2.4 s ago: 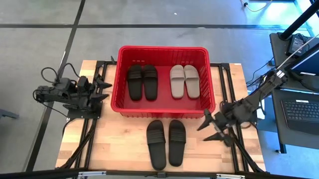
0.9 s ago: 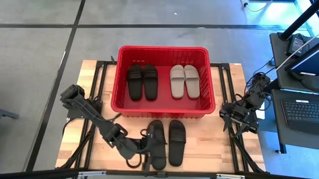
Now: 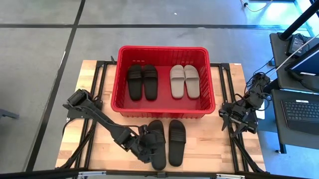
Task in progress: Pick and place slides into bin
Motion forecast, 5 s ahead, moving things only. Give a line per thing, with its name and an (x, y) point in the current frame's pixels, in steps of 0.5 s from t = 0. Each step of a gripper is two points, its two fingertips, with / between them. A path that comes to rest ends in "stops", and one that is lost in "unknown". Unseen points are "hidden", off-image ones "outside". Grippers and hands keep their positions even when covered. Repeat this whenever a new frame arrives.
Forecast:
black slide sandal: (157, 145) (157, 145) (157, 145) (157, 145) (157, 145) (157, 145) (158, 143) (158, 143) (159, 146) (160, 152) (159, 138)
robot's left gripper: (155, 139)/(157, 148) (154, 140)/(157, 149) (158, 142)/(161, 151) (156, 136)/(160, 145) (151, 136)/(156, 144) (152, 133)/(156, 141) (152, 131)/(157, 139) (155, 131)/(157, 134) (155, 136)/(155, 136) (154, 148)/(154, 149) (163, 136)/(163, 136)
robot's right gripper: (232, 136)/(222, 131) (228, 135)/(219, 129) (228, 135)/(219, 129) (228, 135)/(219, 129) (228, 135)/(219, 129) (228, 135)/(219, 129) (228, 135)/(219, 129) (227, 135)/(218, 129) (227, 135)/(218, 129) (227, 135)/(218, 129) (223, 132)/(216, 126)

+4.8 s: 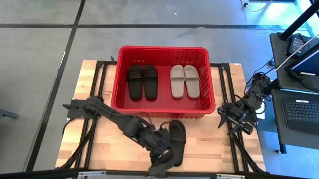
black slide sandal: (161, 155) (157, 118) (152, 89) (145, 89) (138, 89) (133, 89) (132, 90) stops
robot's left gripper: (161, 150)/(161, 150) (154, 105)/(154, 105) (148, 71)/(148, 71) (132, 63)/(132, 63) (129, 73)/(129, 73) (129, 81)/(129, 82) (128, 86)/(128, 86) (128, 85)/(128, 86) (127, 85)/(128, 88) (127, 84)/(129, 89) (130, 82)/(132, 87)
robot's right gripper: (227, 135)/(218, 129) (224, 131)/(216, 125) (229, 118)/(222, 109) (221, 106)/(218, 96) (218, 98)/(218, 89) stops

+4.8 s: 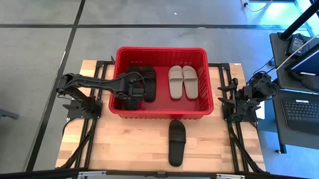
robot's left gripper: (127, 84)/(129, 90) (140, 78)/(143, 84) (158, 93)/(161, 99) (152, 109)/(155, 115) (138, 121)/(139, 128) (126, 128)/(125, 136) (121, 129)/(119, 136) stops
robot's right gripper: (218, 98)/(218, 89) (218, 98)/(218, 89) (218, 99)/(218, 89) (214, 108)/(213, 98) (204, 117)/(204, 106) (181, 138)/(182, 127) (174, 150)/(175, 140) (178, 146)/(181, 138) (182, 143)/(185, 135) stops

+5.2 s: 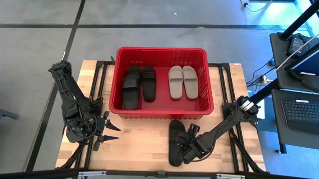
black slide sandal: (176, 143) (176, 142) (176, 142) (172, 148) (163, 142) (151, 126) (149, 88) (149, 85) (149, 86) (147, 89) (147, 91)
robot's left gripper: (121, 131)/(119, 138) (121, 131)/(119, 138) (121, 131)/(119, 138) (121, 131)/(119, 138) (121, 131)/(119, 138) (121, 131)/(119, 138) (121, 130)/(119, 137) (125, 119)/(125, 126) (124, 105)/(125, 111) (122, 103)/(123, 110) (122, 103)/(123, 109)
robot's right gripper: (182, 142)/(185, 135) (182, 138)/(184, 134) (182, 137)/(182, 137) (178, 142)/(178, 142) (166, 137)/(166, 137) (157, 113)/(157, 113) (158, 81)/(158, 81) (157, 78)/(157, 78) (157, 80)/(157, 80) (155, 86)/(155, 86) (154, 90)/(155, 89)

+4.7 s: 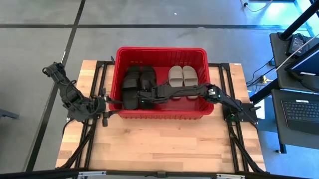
robot's right gripper: (155, 88)/(155, 88) (153, 92)/(155, 90) (150, 96)/(157, 91) (150, 92)/(157, 87) (131, 100)/(135, 92) (128, 99)/(130, 90) (127, 106)/(128, 98) (128, 107)/(129, 99) (129, 103)/(132, 96) (130, 102)/(134, 96) (130, 100)/(135, 94)

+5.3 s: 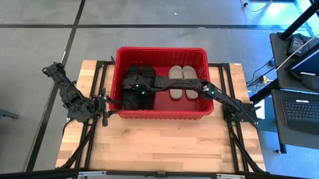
robot's right gripper: (130, 100)/(135, 95) (131, 100)/(136, 96) (131, 99)/(137, 94) (130, 98)/(135, 93) (129, 97)/(133, 92) (130, 98)/(135, 92) (133, 99)/(137, 93) (132, 95)/(136, 89) (131, 97)/(136, 91) (130, 94)/(135, 88) (134, 79)/(139, 72)

